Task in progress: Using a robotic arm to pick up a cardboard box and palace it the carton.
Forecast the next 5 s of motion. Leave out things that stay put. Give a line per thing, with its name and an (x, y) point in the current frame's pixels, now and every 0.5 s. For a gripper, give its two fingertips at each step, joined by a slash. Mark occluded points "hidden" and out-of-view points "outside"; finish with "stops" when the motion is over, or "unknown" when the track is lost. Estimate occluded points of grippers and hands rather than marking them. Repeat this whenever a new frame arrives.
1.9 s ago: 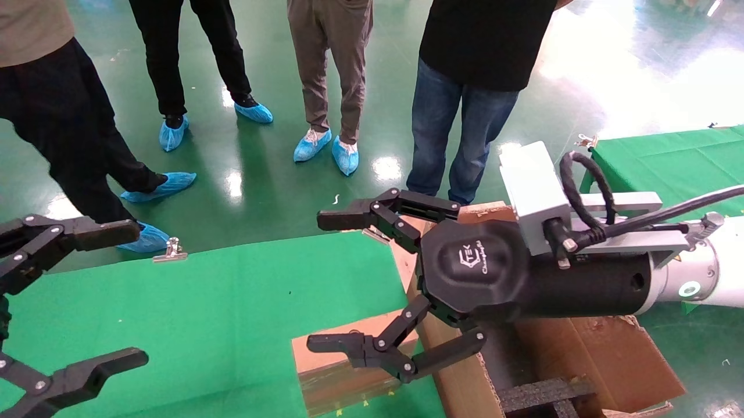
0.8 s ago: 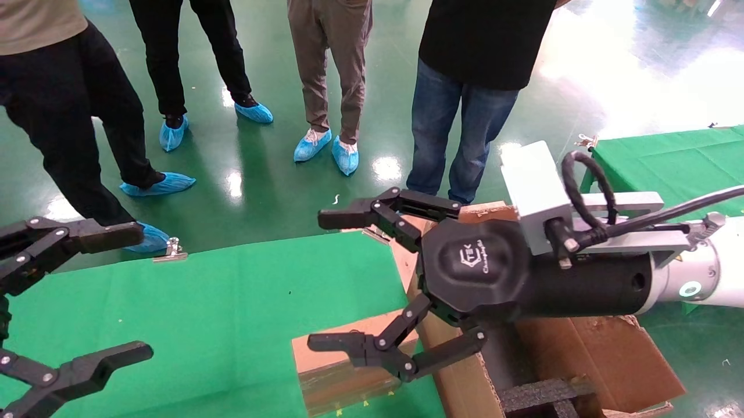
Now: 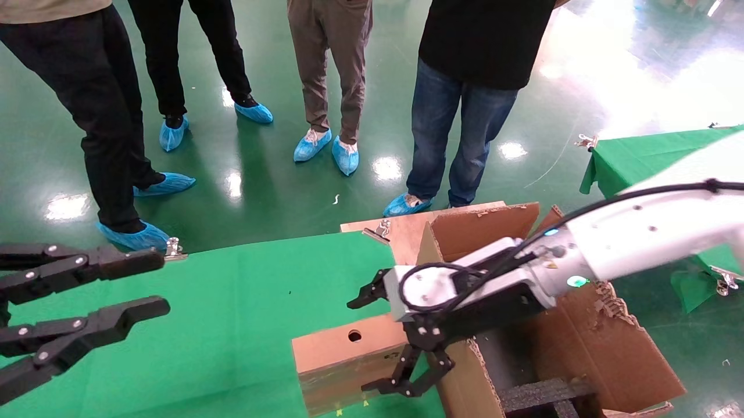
small brown cardboard box: (355, 362) (355, 362) (355, 362) (355, 362) (354, 367) (353, 370) (351, 313) (358, 220) (392, 193) (497, 203) (546, 224)
robot's left gripper: (75, 328)/(71, 275) (79, 306)/(78, 292) (79, 302)/(79, 296) (79, 308)/(78, 290) (74, 330)/(70, 273) (59, 359)/(53, 257) (50, 370)/(45, 252) stops
robot's right gripper: (365, 381)/(352, 316) (369, 374)/(350, 319) (379, 374)/(354, 324) (378, 373)/(354, 325) (371, 368)/(355, 334) (365, 360)/(357, 344) (362, 313)/(357, 300) (368, 206)/(364, 193) (394, 175)/(391, 162) (501, 175)/(499, 162) (565, 213)/(564, 201)

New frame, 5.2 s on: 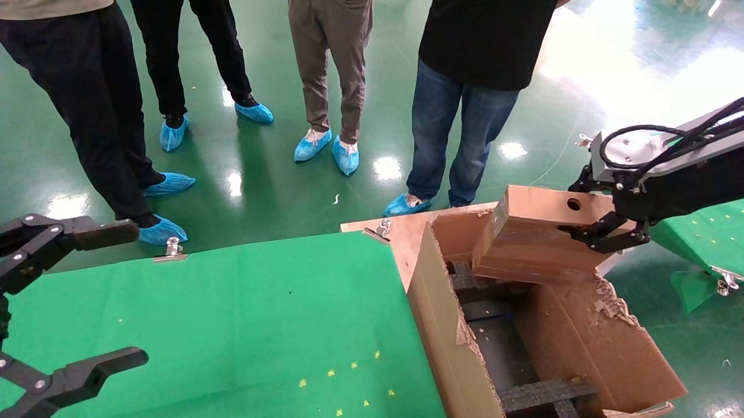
small brown cardboard box: (551, 236) (551, 240) (576, 256) (593, 273) (586, 288) (586, 298) (581, 306) (574, 314) (569, 322) (565, 327) (560, 331)
robot's right gripper: (566, 220)/(565, 208) (567, 226)/(567, 215) (587, 242)/(594, 235) (590, 254)/(600, 250) (591, 268)/(601, 265) (594, 277)/(603, 274) (588, 285)/(597, 282) (581, 296)/(589, 294) (574, 308)/(581, 305) (571, 323)/(578, 320) (564, 331)/(570, 328)

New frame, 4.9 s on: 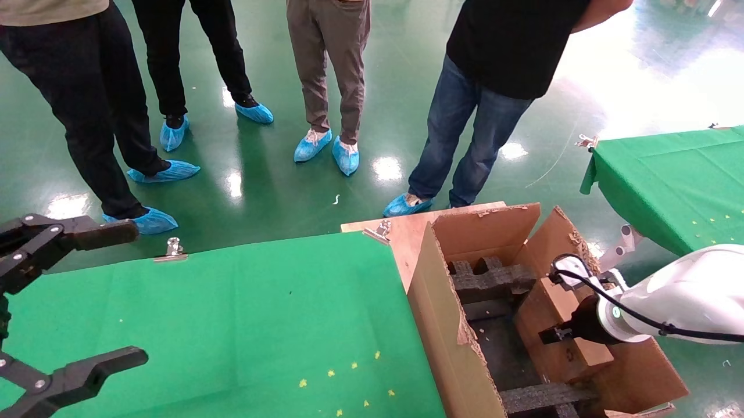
small brown cardboard box: (560, 331) (557, 331) (553, 331) (550, 331) (543, 334) (536, 337) stops
robot's right gripper: (565, 329)/(571, 327) (560, 335)/(566, 333) (558, 335)/(565, 332) (557, 330)/(574, 322) (544, 296)/(575, 282) (514, 211)/(552, 193) (493, 161)/(532, 140) (472, 184)/(509, 162) (417, 234)/(446, 206) (362, 279)/(383, 237) (318, 316)/(330, 247)

